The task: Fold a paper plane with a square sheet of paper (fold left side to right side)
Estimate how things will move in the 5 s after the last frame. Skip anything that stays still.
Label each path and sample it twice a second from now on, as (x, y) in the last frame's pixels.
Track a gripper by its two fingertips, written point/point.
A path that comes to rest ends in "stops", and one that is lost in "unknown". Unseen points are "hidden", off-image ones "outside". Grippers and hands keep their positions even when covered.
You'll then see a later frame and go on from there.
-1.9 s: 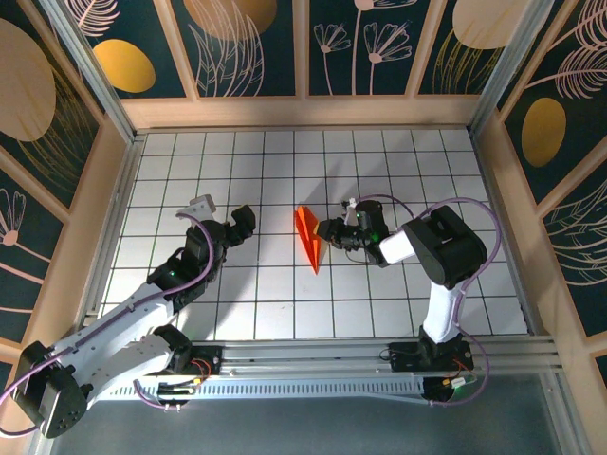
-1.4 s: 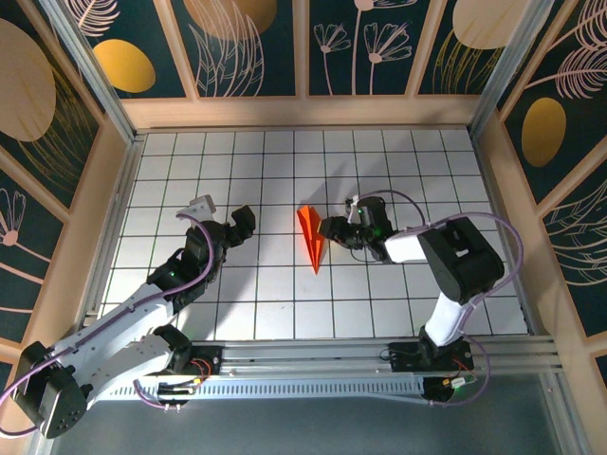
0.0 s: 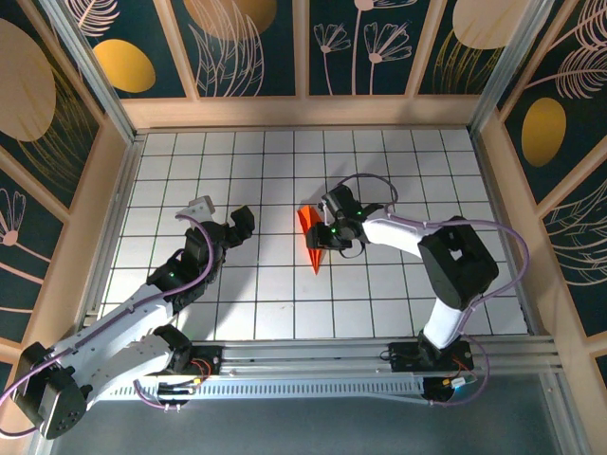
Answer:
orange paper plane: (312, 234) (311, 234) (309, 234) (312, 224) (322, 199) (329, 185) (332, 188) (335, 191) stops
robot's right gripper: (310, 244)/(322, 245) (312, 245)/(317, 245) (309, 246)/(312, 246) (310, 246)/(310, 246) (323, 203)/(323, 203) (330, 195)/(330, 195) (331, 199)/(331, 199) (336, 200)/(337, 200) (332, 200)/(341, 200) stops

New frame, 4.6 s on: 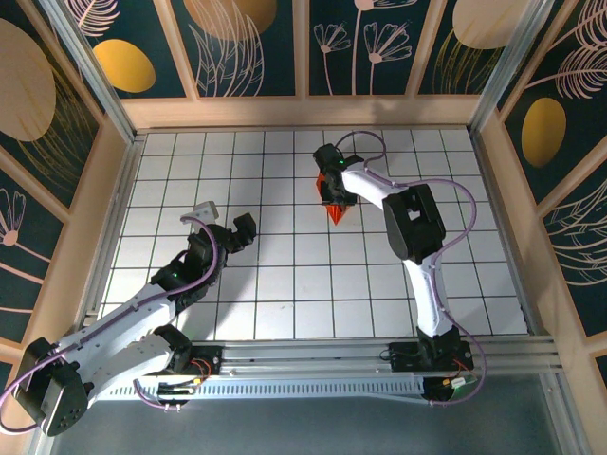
robot's left gripper: (213, 227)/(244, 216) (213, 227)/(244, 216) (212, 227)/(244, 217) (207, 218)/(240, 207) (188, 210)/(220, 195) (187, 212)/(219, 198) (190, 212)/(222, 198) (188, 212)/(220, 198) (152, 210)/(185, 193) (153, 220)/(186, 207) (153, 220)/(188, 210)
robot's right gripper: (331, 201)/(344, 201) (331, 200)/(345, 200) (330, 195)/(349, 194) (349, 209)/(383, 209) (416, 198)/(448, 212) (437, 214)/(467, 231) (427, 221)/(458, 233) (421, 213)/(453, 221) (412, 197)/(444, 203) stops

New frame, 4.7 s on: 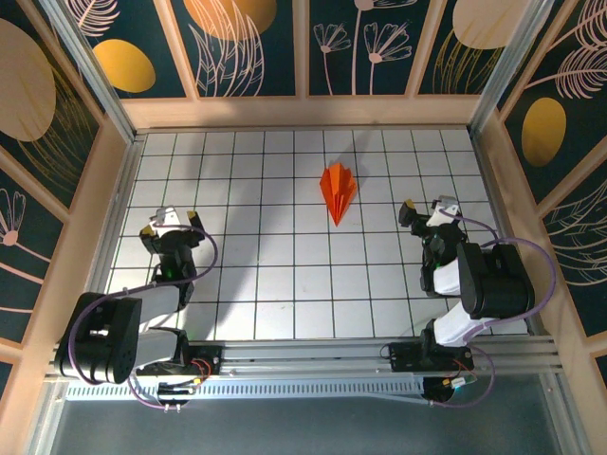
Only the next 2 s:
robot's left gripper: (152, 225)/(186, 214) (159, 226)/(193, 218) (158, 221)/(194, 213) (161, 215)/(196, 210) (157, 207)/(191, 200)

